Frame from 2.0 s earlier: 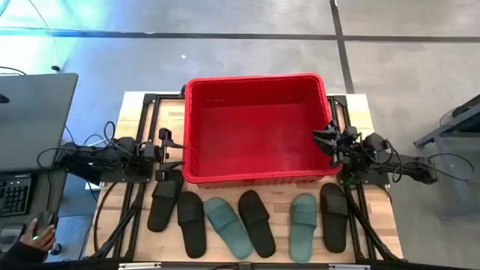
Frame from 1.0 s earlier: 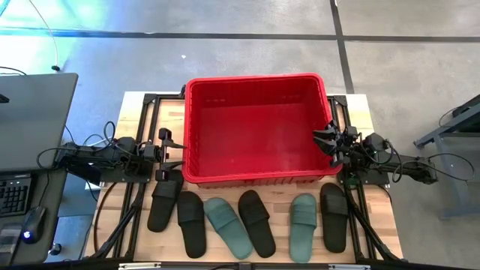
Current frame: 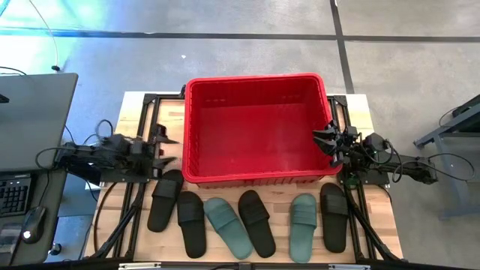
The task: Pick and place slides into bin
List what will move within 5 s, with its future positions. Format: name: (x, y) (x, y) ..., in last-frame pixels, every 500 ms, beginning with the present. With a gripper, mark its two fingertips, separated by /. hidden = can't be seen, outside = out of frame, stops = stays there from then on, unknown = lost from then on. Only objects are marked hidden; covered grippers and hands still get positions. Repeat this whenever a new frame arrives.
left gripper: (180, 143)/(178, 157) (134, 110)/(135, 131) (147, 99)/(145, 123) (169, 103)/(164, 126) (180, 110)/(175, 131) (185, 119)/(181, 138) (188, 118)/(186, 137) (191, 120)/(188, 139) (191, 121)/(189, 139) (192, 122)/(190, 139) (197, 125)/(194, 142)
right gripper: (313, 131)/(313, 139) (313, 131)/(313, 139) (332, 129)/(335, 137) (369, 121)/(377, 133) (343, 117)/(353, 127) (317, 191)/(315, 205) (326, 206)/(334, 220) stops

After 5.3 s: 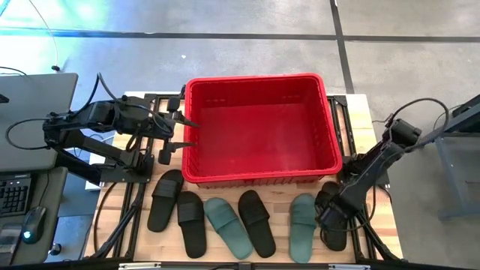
black slide sandal: (334, 216) (328, 211) (327, 211) (326, 212) (323, 223) (307, 238) (297, 219) (287, 200) (279, 193) (273, 192) (267, 192)
right gripper: (325, 210)/(334, 224) (323, 210)/(330, 221) (323, 212)/(327, 221) (321, 214)/(324, 221) (316, 220)/(318, 226) (306, 227)/(307, 233) (300, 191)/(301, 197) (293, 155)/(295, 161) (287, 153)/(289, 160) (282, 174)/(284, 184) (276, 195)/(278, 208)

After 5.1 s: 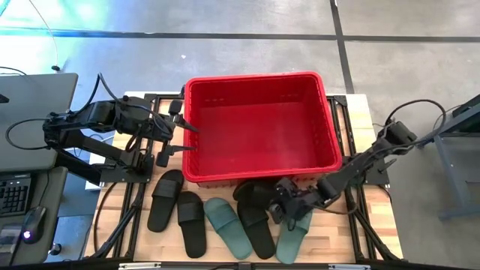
black slide sandal: (266, 192) (266, 192) (266, 193) (265, 191) (265, 182) (284, 146) (298, 116) (296, 115) (287, 120) (279, 124) (277, 124)
right gripper: (275, 200)/(277, 212) (273, 200)/(282, 217) (272, 197)/(271, 216) (265, 197)/(264, 209) (272, 190)/(269, 199) (287, 156)/(283, 162) (295, 124)/(291, 128) (294, 115)/(289, 120) (285, 115)/(281, 124) (277, 118)/(274, 129) (275, 128)/(271, 138)

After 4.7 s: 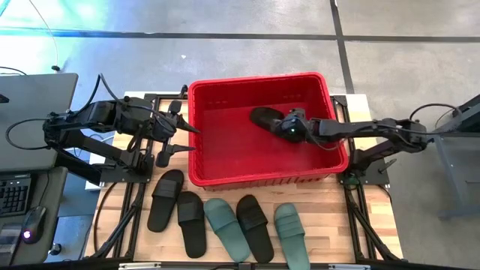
black slide sandal: (255, 229) (255, 229) (255, 229) (255, 229) (255, 229) (255, 229) (255, 229) (255, 229) (253, 222) (251, 229) (269, 222)
teal slide sandal: (292, 237) (292, 237) (292, 237) (292, 237) (292, 237) (292, 237) (292, 237) (292, 237) (285, 231) stops
left gripper: (201, 133)/(196, 149) (197, 140)/(192, 154) (197, 166)/(185, 178) (197, 192)/(179, 201) (195, 216)/(178, 223) (188, 228)/(173, 237) stops
right gripper: (275, 119)/(273, 131) (276, 134)/(270, 143) (278, 172)/(274, 182) (279, 209)/(277, 222) (268, 210)/(270, 223) (263, 208)/(268, 222) (263, 213)/(267, 227) (263, 218)/(265, 232) (259, 219)/(262, 229) (253, 224)/(255, 230) (268, 217)/(270, 223)

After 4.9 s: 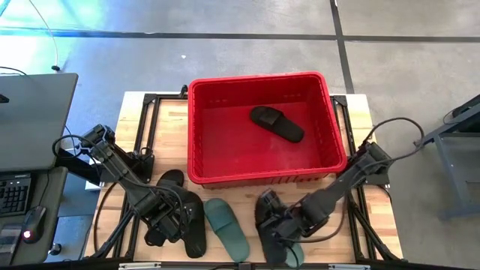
black slide sandal: (270, 229) (265, 195) (253, 144) (241, 138) (248, 137) (254, 135) (261, 134) stops
left gripper: (191, 229)/(175, 238) (191, 229)/(175, 238) (191, 229)/(175, 238) (191, 229)/(175, 238) (193, 226)/(177, 235) (195, 223)/(178, 232) (197, 220)/(180, 229) (194, 221)/(177, 230) (192, 222)/(174, 231) (188, 220)/(170, 227) (183, 216)/(164, 221)
right gripper: (266, 223)/(268, 229) (277, 192)/(278, 199) (252, 140)/(255, 146) (245, 129)/(248, 135) (248, 128)/(253, 135) (251, 126)/(257, 135) (254, 124)/(262, 135) (248, 125)/(258, 137) (242, 126)/(254, 139) (244, 135)/(253, 148) (250, 148)/(256, 162)

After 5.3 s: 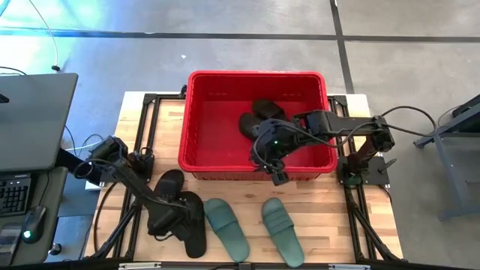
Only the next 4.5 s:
black slide sandal: (165, 200) (164, 195) (163, 189) (173, 205) (184, 221) (194, 237) (193, 246) (188, 256) (192, 252) (192, 252)
black slide sandal: (192, 224) (191, 218) (190, 212) (191, 213) stops
left gripper: (179, 213)/(161, 217) (177, 209)/(160, 212) (175, 205)/(159, 208) (182, 214)/(168, 217) (190, 223)/(178, 227) (197, 232)/(187, 236) (200, 237)/(189, 240) (198, 258)/(187, 261) (201, 261)/(189, 266) (202, 258)/(188, 265)

